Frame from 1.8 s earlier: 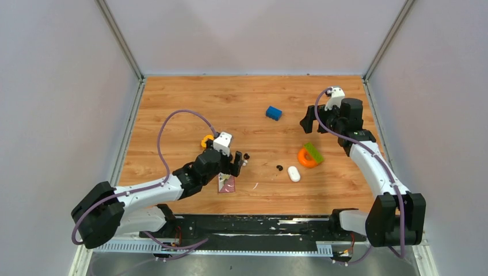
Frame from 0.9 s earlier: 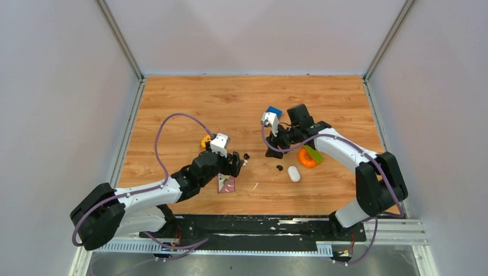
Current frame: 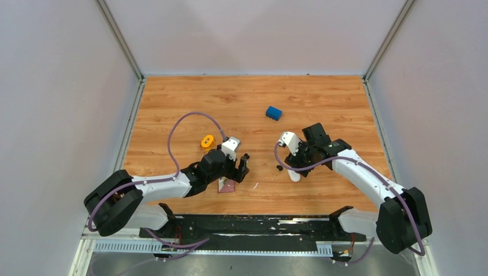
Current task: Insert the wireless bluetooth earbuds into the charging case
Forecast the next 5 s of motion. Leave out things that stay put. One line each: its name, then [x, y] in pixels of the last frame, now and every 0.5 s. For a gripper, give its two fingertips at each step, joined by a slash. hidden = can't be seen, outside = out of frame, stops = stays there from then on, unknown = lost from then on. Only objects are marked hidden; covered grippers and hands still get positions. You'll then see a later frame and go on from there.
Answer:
white charging case: [294, 174] hidden hidden hidden hidden hidden hidden [260, 175] stops
robot's left gripper: [234, 161]/[249, 169] [237, 159]/[251, 167] [238, 160]/[251, 168] [255, 166]/[264, 175] [268, 176]/[271, 179] [271, 173]/[272, 175] [272, 174]/[272, 175] [259, 170]/[260, 174] [255, 174]/[256, 179] stops
robot's right gripper: [296, 171]/[302, 160] [290, 179]/[297, 165] [293, 178]/[298, 170] [286, 172]/[289, 162] [280, 178]/[280, 168] [276, 180]/[275, 170] [275, 180]/[275, 170] [272, 162]/[272, 146] [265, 175]/[262, 164] [264, 178]/[262, 171] [264, 178]/[263, 173]

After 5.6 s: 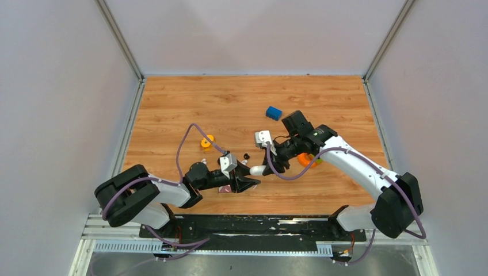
robot's right gripper: [263, 173]/[262, 168] [263, 175]/[262, 169] [263, 175]/[262, 168] [269, 169]/[266, 160] [269, 168]/[267, 155] [260, 180]/[258, 172] stops

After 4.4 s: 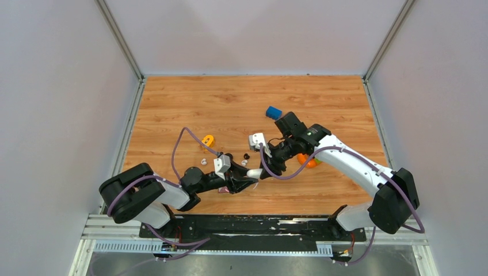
white charging case: [254, 174] [254, 173] [255, 173] [255, 175] [256, 176] [256, 177] [257, 176] [258, 174] [255, 168] [241, 158] [222, 150]
robot's left gripper: [257, 173]/[258, 180] [257, 173]/[258, 180] [257, 173]/[258, 180] [257, 175]/[258, 180] [258, 177]/[258, 182] [258, 178]/[259, 183] [259, 178]/[259, 183] [261, 180]/[261, 185] [261, 179]/[262, 184] [246, 162]/[248, 166] [220, 154]/[223, 158]
robot's right gripper: [260, 177]/[259, 172] [261, 177]/[260, 171] [261, 177]/[260, 171] [262, 179]/[260, 170] [263, 178]/[260, 165] [263, 181]/[260, 167] [264, 180]/[262, 167] [264, 172]/[263, 159] [265, 170]/[264, 157] [267, 155]/[267, 145] [251, 143]/[250, 137]

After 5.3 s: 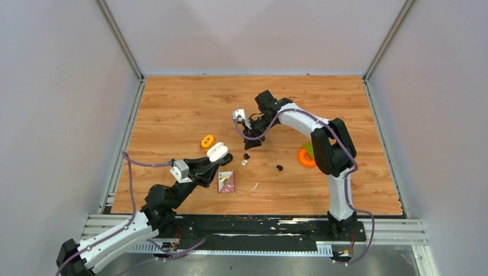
white charging case: [217, 151] [221, 153] [223, 154] [224, 155] stops
robot's left gripper: [219, 154]/[223, 158] [222, 156]/[226, 160] [224, 157]/[227, 161] [225, 158]/[228, 162] stops
robot's right gripper: [246, 148]/[245, 143] [244, 157]/[242, 151] [242, 161]/[240, 155] [244, 162]/[242, 156] [246, 164]/[243, 158] [248, 166]/[247, 164] [247, 168]/[245, 165] [246, 168]/[245, 166] [248, 168]/[246, 165] [249, 166]/[249, 163] [250, 165]/[249, 164]

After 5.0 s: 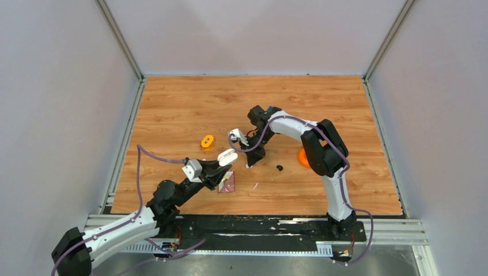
white charging case: [227, 157] [242, 164] [256, 170] [259, 174] [259, 173] [259, 172] [259, 173] [259, 173] [258, 172] [258, 171] [248, 160]
white earbud: [248, 165] [262, 144] hidden hidden hidden hidden hidden hidden hidden hidden [245, 162]
robot's left gripper: [228, 160]/[231, 164] [239, 167]/[242, 171] [255, 174]/[256, 179] stops
robot's right gripper: [250, 165]/[250, 164] [262, 144]/[262, 143] [266, 157]/[266, 156] [262, 167]/[261, 165] [267, 167]/[266, 166] [268, 173]/[268, 172] [265, 172]/[265, 171] [264, 173]/[264, 172] [264, 172]/[264, 170] [266, 171]/[265, 165] [282, 130]/[284, 121]

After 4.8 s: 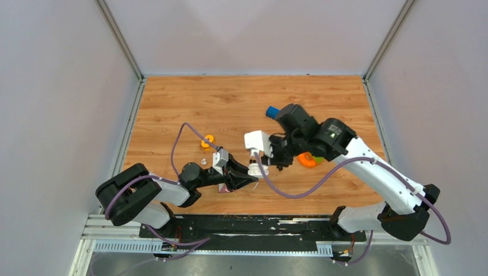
white charging case: [258, 170] [236, 148] [214, 127] [180, 122] [161, 131] [163, 134] [166, 136] [172, 136] [182, 136] [192, 138] [201, 138]
white earbud: [255, 172] [233, 151] [211, 130] [179, 125] [161, 136] [163, 138] [166, 140] [171, 141] [181, 141] [190, 142] [199, 142]
robot's left gripper: [258, 173]/[258, 178] [253, 171]/[254, 176] [231, 137]/[234, 141] [181, 127]/[187, 128] [162, 137]/[168, 138] [165, 139]/[171, 140] [168, 141]/[174, 142] [171, 142]/[177, 143] [181, 141]/[187, 142] [192, 143]/[197, 145] [201, 144]/[206, 146]
robot's right gripper: [268, 163]/[267, 156] [274, 124]/[275, 118] [252, 138]/[253, 134] [228, 161]/[227, 156] [208, 161]/[207, 155] [204, 168]/[203, 159] [204, 165]/[204, 157] [211, 164]/[210, 160] [243, 169]/[242, 165] [266, 179]/[263, 174] [274, 177]/[268, 168]

